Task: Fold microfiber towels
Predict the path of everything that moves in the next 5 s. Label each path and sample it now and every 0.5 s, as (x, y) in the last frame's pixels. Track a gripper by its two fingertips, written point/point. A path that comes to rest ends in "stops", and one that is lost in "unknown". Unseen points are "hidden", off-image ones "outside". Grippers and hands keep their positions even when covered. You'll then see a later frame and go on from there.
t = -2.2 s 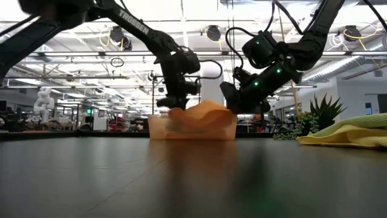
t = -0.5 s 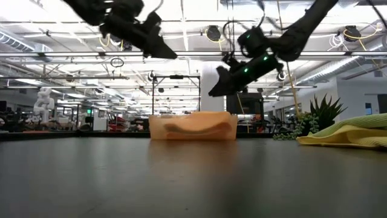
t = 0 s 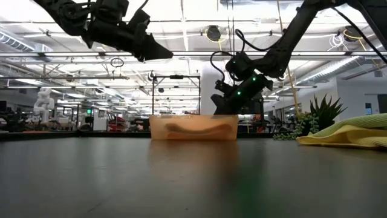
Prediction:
left gripper: (173, 56)/(171, 55) (171, 46)/(169, 45) (174, 33)/(172, 33) (175, 23)/(172, 25) (176, 22)/(174, 24) (179, 25)/(176, 27) (180, 25)/(178, 28) (181, 22)/(179, 25) (181, 25)/(178, 27) (180, 26)/(177, 29) (180, 30)/(178, 32)
right gripper: (213, 117)/(215, 117) (218, 79)/(221, 80) (251, 82)/(254, 83) (296, 97)/(299, 97) (357, 105)/(360, 104) outside outside outside outside outside outside

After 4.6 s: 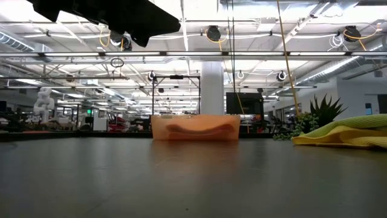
green microfiber towel: (365, 128) (365, 128) (365, 128) (365, 128) (365, 128) (367, 125) (366, 127) (366, 127) (365, 125) (360, 114) (350, 107)
left gripper: (180, 27)/(177, 29) (180, 31)/(178, 33) (195, 65)/(192, 67) (197, 71)/(194, 73) (198, 71)/(195, 74) (198, 69)/(196, 72) (201, 62)/(198, 65) (201, 64)/(199, 67) (202, 65)/(199, 67) (204, 64)/(201, 67) (214, 80)/(211, 83)
right gripper: outside outside outside outside outside outside (353, 63)/(356, 64) (369, 90)/(376, 90) outside (349, 71)/(353, 72) (339, 65)/(343, 65)

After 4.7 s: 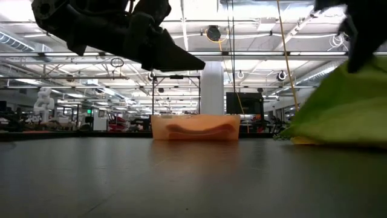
green microfiber towel: (358, 109) (345, 106) (332, 102) (321, 91) (310, 77) (299, 64) (227, 59) (154, 54) (183, 77) (193, 108) (224, 125)
left gripper: (205, 64)/(202, 67) (220, 91)/(217, 93) (235, 118)/(231, 118) outside outside outside outside outside outside (91, 30)/(90, 31) (108, 55)/(106, 57)
right gripper: (349, 71)/(353, 72) (332, 60)/(336, 61) (314, 48)/(319, 50) outside outside outside outside outside outside (239, 54)/(242, 56) (243, 76)/(246, 78)

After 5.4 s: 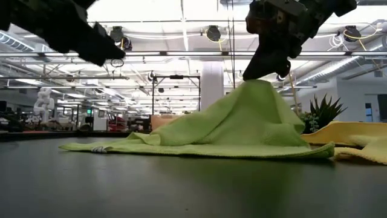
green microfiber towel: (225, 127) (209, 145) (209, 145) (209, 145) (209, 145) (211, 145) (207, 142) (195, 134) (181, 137) (183, 145) (184, 147)
left gripper: (124, 54)/(122, 57) (157, 102)/(159, 100) (176, 129)/(179, 121) (185, 140)/(188, 134) (187, 142)/(190, 139) (189, 145)/(191, 142) (187, 135)/(190, 132) (180, 106)/(183, 104) (168, 112)/(172, 110) (163, 120)/(167, 117) (157, 126)/(166, 122)
right gripper: (243, 77)/(246, 79) (242, 78)/(246, 81) (243, 78)/(246, 81) (243, 78)/(246, 81) (244, 80)/(247, 83) (245, 84)/(249, 87) (252, 93)/(256, 96) (268, 110)/(272, 112) (272, 127)/(276, 128) (273, 131)/(276, 132) (273, 131)/(276, 133)

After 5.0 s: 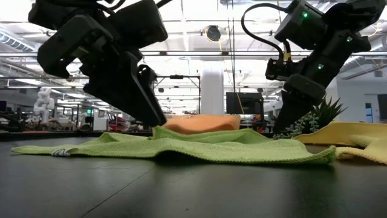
green microfiber towel: (184, 147) (184, 147) (184, 147) (184, 147) (184, 147) (187, 147) (186, 141) (185, 136) (185, 130) (184, 127) (190, 133)
left gripper: (157, 126)/(166, 122) (164, 138)/(169, 130) (167, 137)/(171, 133) (166, 137)/(169, 134) (166, 137)/(169, 134) (166, 137)/(170, 134) (161, 113)/(165, 111) (140, 105)/(144, 103) (115, 102)/(119, 99) (99, 106)/(103, 103) (87, 106)/(91, 103)
right gripper: (273, 131)/(276, 133) (273, 131)/(276, 133) (275, 134)/(279, 136) (278, 139)/(282, 141) (276, 140)/(281, 142) (276, 140)/(279, 142) (271, 129)/(274, 131) (270, 112)/(273, 113) (270, 93)/(273, 95) (272, 80)/(275, 83) (285, 82)/(289, 85)

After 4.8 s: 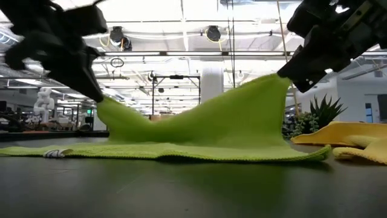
green microfiber towel: (190, 131) (189, 136) (187, 140) (184, 141) (184, 141) (187, 146) (187, 150) stops
left gripper: (99, 102)/(103, 99) (69, 112)/(73, 109) (31, 127)/(35, 123) (25, 117)/(33, 115) (110, 125)/(121, 122) (110, 139)/(126, 136) (91, 139)/(109, 137) (32, 94)/(48, 95) (87, 58)/(86, 64) (152, 41)/(142, 50) (192, 61)/(187, 68)
right gripper: (277, 73)/(280, 76) (298, 95)/(302, 98) (329, 114)/(333, 117) (318, 116)/(331, 108) (247, 111)/(254, 108) (238, 128)/(242, 130) (235, 124)/(238, 127) (248, 121)/(252, 125) (265, 120)/(269, 124) (282, 127)/(287, 130) (294, 139)/(299, 143)

